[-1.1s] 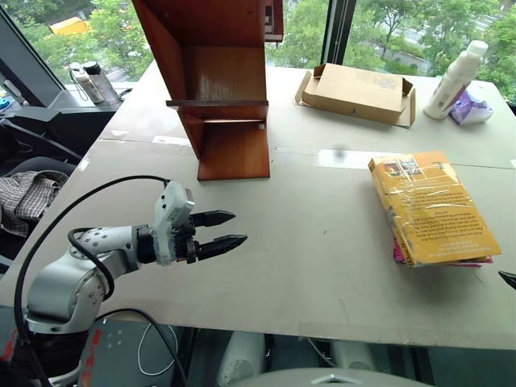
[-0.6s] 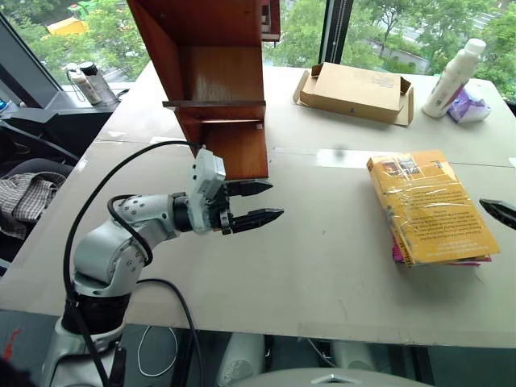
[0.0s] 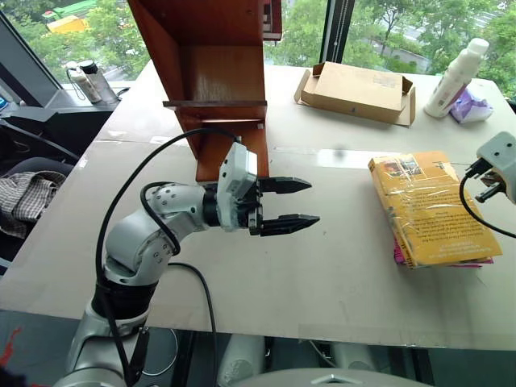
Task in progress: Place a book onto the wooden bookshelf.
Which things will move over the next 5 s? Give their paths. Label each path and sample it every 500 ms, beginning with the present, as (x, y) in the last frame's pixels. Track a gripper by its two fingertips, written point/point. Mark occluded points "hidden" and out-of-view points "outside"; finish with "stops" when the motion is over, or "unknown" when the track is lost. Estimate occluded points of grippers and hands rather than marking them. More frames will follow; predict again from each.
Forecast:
yellow book: (431, 208) (411, 208) (384, 211) (373, 211) (371, 212) (360, 215) (363, 216) (363, 216) (357, 212) (337, 181) (335, 101)
pink book: (432, 212) (414, 210) (388, 213) (377, 214) stops
left gripper: (312, 185)/(320, 218) (314, 189)/(322, 223) (295, 196)/(304, 226) (273, 203)/(282, 231) (273, 205)/(282, 232) (273, 208)/(283, 235) (289, 221)/(293, 219) (319, 216)/(326, 212) (331, 214)/(339, 210) (308, 190)/(314, 184) (305, 120)/(313, 116)
right gripper: (472, 193)/(471, 198) (450, 198)/(447, 203) (438, 201)/(435, 206) (446, 202)/(443, 207) (426, 201)/(423, 206) (401, 205)/(399, 210) (464, 217)/(456, 230) (468, 239)/(461, 254) (453, 228)/(444, 243) (425, 200)/(416, 213) (400, 155)/(391, 168)

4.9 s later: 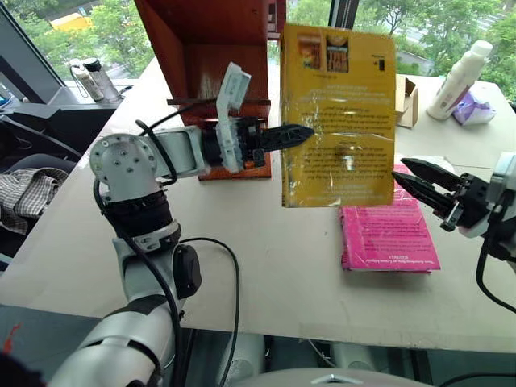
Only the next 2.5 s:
yellow book: (338, 117) (324, 39) (237, 49) (222, 79) (232, 86) (232, 89)
left gripper: (306, 139)/(314, 131) (302, 45)/(307, 55) (221, 42)/(226, 67) (211, 62)/(214, 89) (209, 54)/(221, 95) (257, 151)/(274, 176)
right gripper: (401, 160)/(392, 173) (399, 139)/(389, 151) (397, 134)/(388, 147) (419, 134)/(410, 148) (425, 128)/(415, 143) (464, 172)/(454, 185)

